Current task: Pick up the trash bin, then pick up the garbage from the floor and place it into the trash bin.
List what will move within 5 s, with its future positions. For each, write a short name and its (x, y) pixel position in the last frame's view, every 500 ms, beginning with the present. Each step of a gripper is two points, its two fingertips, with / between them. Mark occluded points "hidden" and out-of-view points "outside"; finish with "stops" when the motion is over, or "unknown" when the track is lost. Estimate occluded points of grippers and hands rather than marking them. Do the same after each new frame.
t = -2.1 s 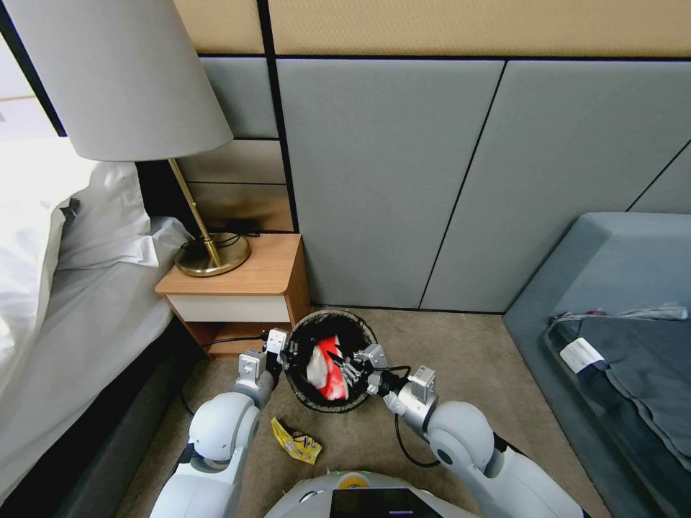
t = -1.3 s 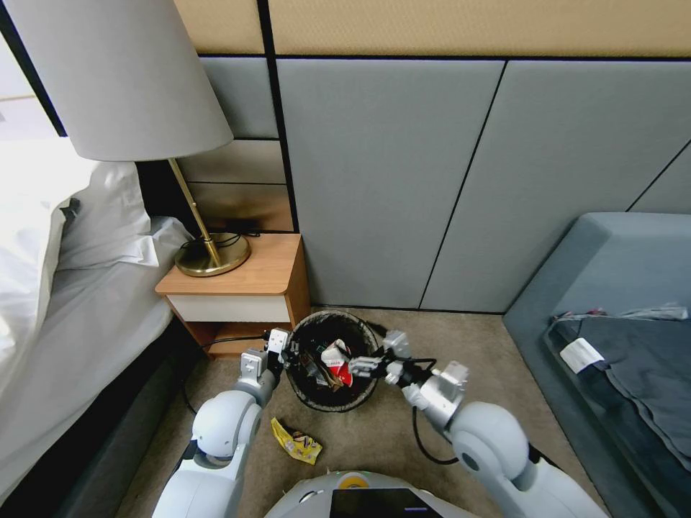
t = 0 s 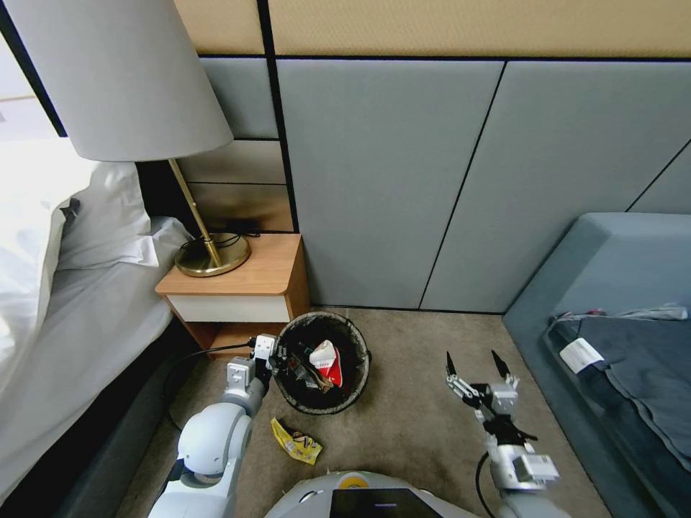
yellow snack wrapper: (296, 441) (298, 441) (310, 437) (331, 434) (350, 432) (369, 433) (390, 436) (405, 442) (408, 444) (408, 444) (407, 434)
flattened red paper cup: hidden hidden hidden hidden hidden hidden (229, 504) (238, 493) (240, 490) (240, 490) (242, 478)

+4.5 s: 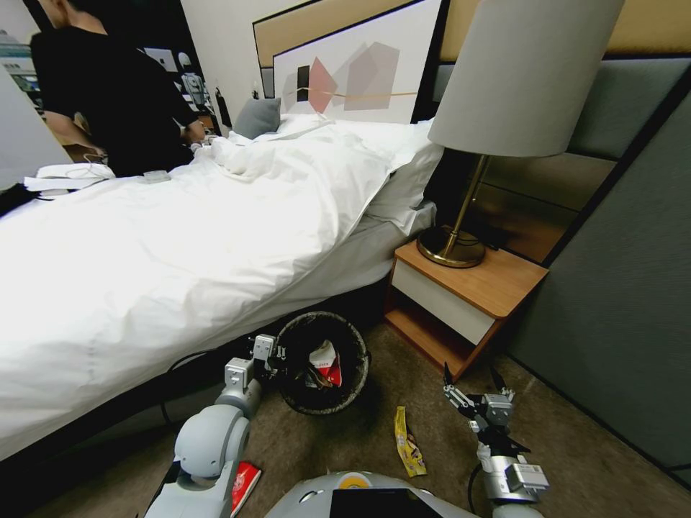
black trash bin: (321, 364) (321, 363) (321, 363) (321, 363) (318, 363) (300, 362) (303, 362) (306, 362) (309, 362) stops
crumpled red and white paper cup: (326, 363) (326, 363) (326, 363) (326, 363) (324, 363) (307, 362) (310, 362) (313, 362) (316, 362) stops
yellow snack wrapper: (408, 444) (407, 434) (405, 419) (402, 404) (399, 395) stops
flattened red paper cup: (240, 490) (242, 478) (245, 463) (248, 445) (247, 436) stops
robot's left gripper: (286, 336)/(287, 336) (286, 336)/(286, 336) (286, 336)/(286, 336) (286, 336)/(287, 336) (285, 336)/(285, 336) (263, 337)/(264, 337) (268, 335)/(269, 335) (272, 334)/(272, 335) (274, 334)/(275, 334) stops
robot's right gripper: (488, 367)/(444, 365) (488, 367)/(443, 365) (487, 367)/(443, 365) (487, 367)/(443, 365) (485, 362)/(442, 360) (445, 346)/(410, 348) (426, 362)/(397, 365) (424, 377)/(397, 378) (424, 387)/(397, 387) (421, 392)/(395, 393) (415, 394)/(389, 396)

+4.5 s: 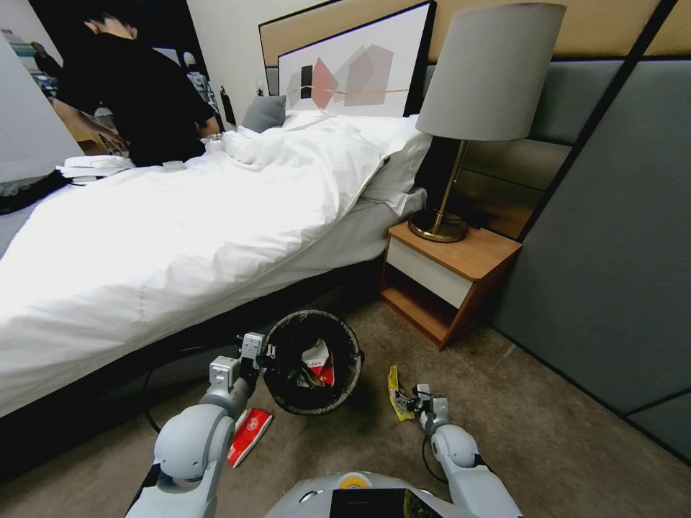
yellow snack wrapper: (399, 395) (399, 394) (398, 394) (405, 391) (417, 374) (428, 333) (402, 307) (352, 322) (328, 344) (325, 346) (315, 371)
robot's right gripper: (421, 392)/(395, 393) (415, 394)/(389, 396) (406, 397)/(390, 398) (400, 399)/(397, 399) (406, 390)/(406, 390) (420, 349)/(420, 349) (403, 317)/(402, 317) (345, 339)/(345, 339) (323, 364)/(323, 364) (320, 363)/(314, 368) (329, 353)/(306, 371)

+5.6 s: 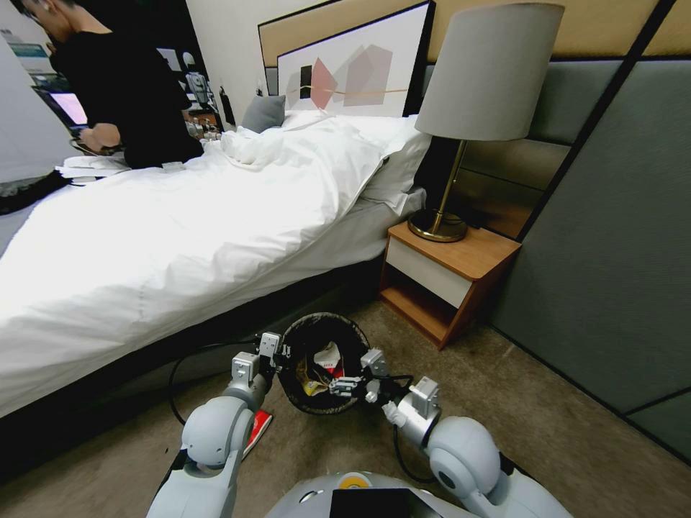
flattened red paper cup: (247, 436) (247, 436) (247, 436) (247, 436) (254, 432) (272, 421) (289, 410) (299, 405) hidden (357, 394) (376, 395)
robot's right gripper: (355, 340)/(322, 363) (405, 306)/(366, 319) (471, 325)/(427, 327) (492, 349)/(444, 348) (494, 349)/(447, 348) (493, 352)/(446, 350) (493, 353)/(446, 350) (493, 354)/(446, 352) stops

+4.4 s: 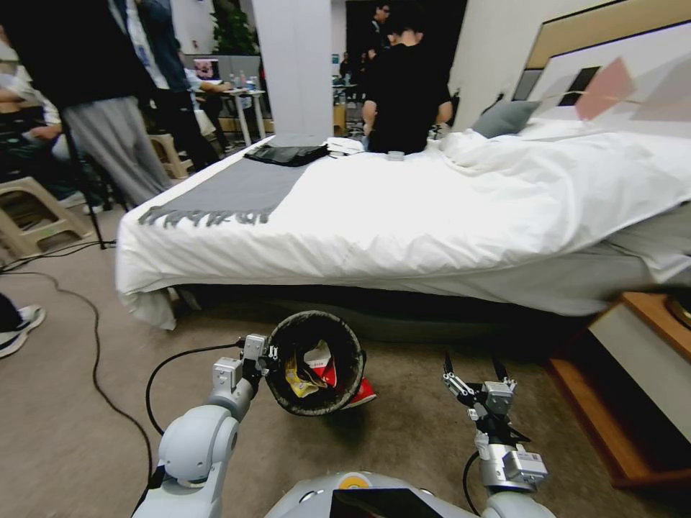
flattened red paper cup: (354, 394) (373, 395) (387, 397) stops
robot's right gripper: (491, 357)/(445, 353) (490, 358)/(444, 354) (488, 359)/(443, 355) (485, 358)/(441, 354) (484, 358)/(440, 354) (459, 350)/(424, 355) (435, 358)/(408, 371) (430, 369)/(406, 382) (419, 375)/(397, 391) (407, 378)/(387, 395) (402, 370)/(383, 387)

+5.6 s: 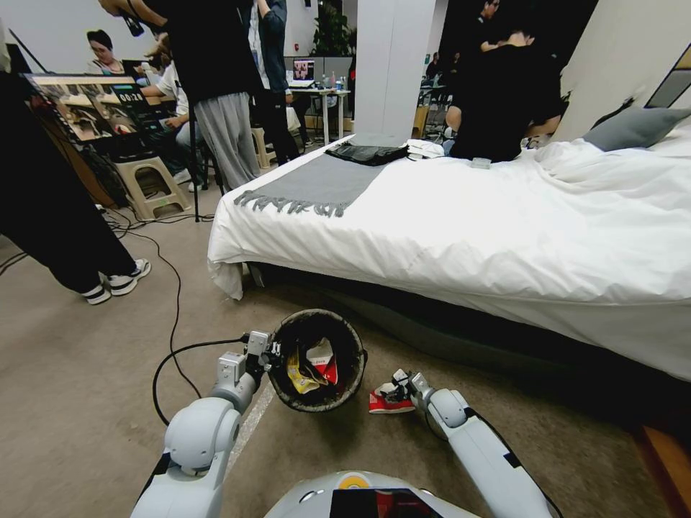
flattened red paper cup: (391, 399) (392, 402) (392, 403) (392, 403) (391, 403) (391, 400) (390, 397) (385, 399) (400, 378) (395, 360) (386, 342)
robot's right gripper: (399, 376)/(380, 394) (400, 375)/(382, 393) (401, 378)/(383, 397) (400, 380)/(382, 400) (397, 379)/(381, 399) (393, 381)/(382, 396) (387, 387)/(384, 391) (382, 388)/(382, 388) (398, 365)/(397, 365) (430, 347)/(430, 347) (426, 310)/(425, 310)

